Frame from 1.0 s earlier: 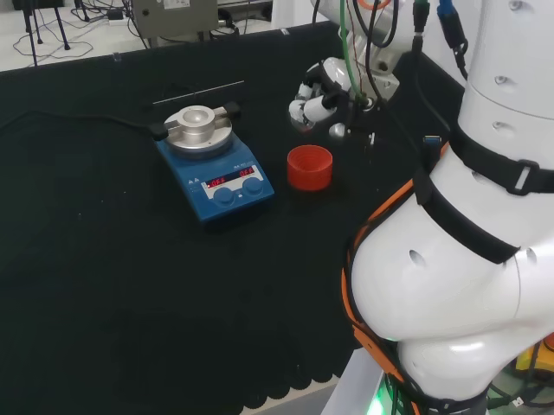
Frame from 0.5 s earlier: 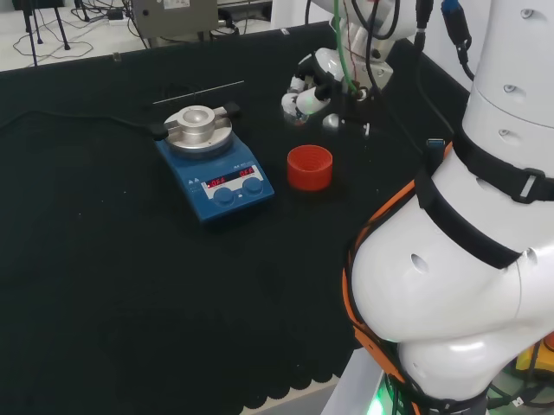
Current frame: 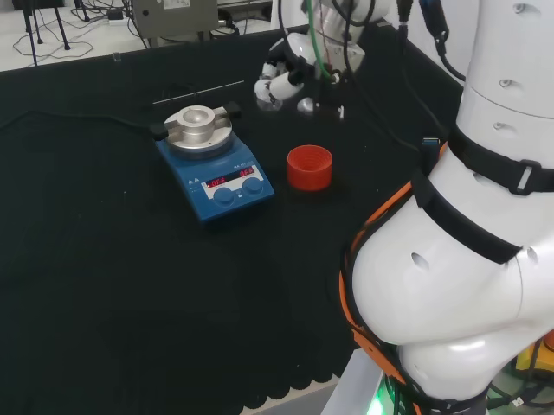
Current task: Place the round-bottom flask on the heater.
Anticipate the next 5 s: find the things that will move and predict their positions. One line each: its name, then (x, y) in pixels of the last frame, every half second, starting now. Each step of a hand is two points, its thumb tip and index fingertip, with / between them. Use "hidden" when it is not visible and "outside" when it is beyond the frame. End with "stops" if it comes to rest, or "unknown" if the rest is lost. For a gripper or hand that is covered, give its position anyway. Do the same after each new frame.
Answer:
clear glass round-bottom flask: (267, 97) (240, 87) (216, 92) (200, 102) (197, 104) (193, 105) (195, 107) stops
white five-fingered robot hand: (271, 93)/(266, 81) (243, 82)/(237, 70) (218, 86)/(212, 75) (203, 95)/(196, 84) (200, 96)/(193, 86) (195, 97)/(189, 87) (197, 99)/(191, 89) (195, 100)/(189, 91) stops

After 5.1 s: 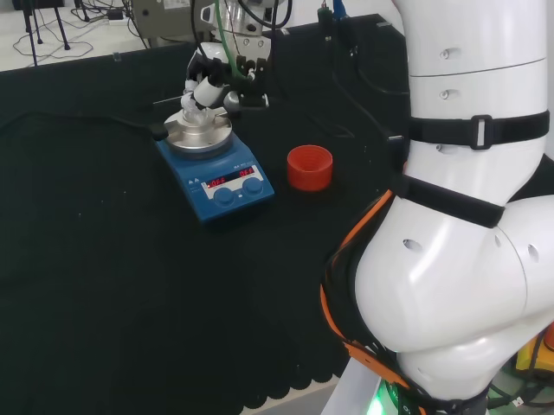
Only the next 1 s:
white five-fingered robot hand: (195, 103)/(190, 92) (193, 103)/(185, 82) (192, 97)/(188, 72)

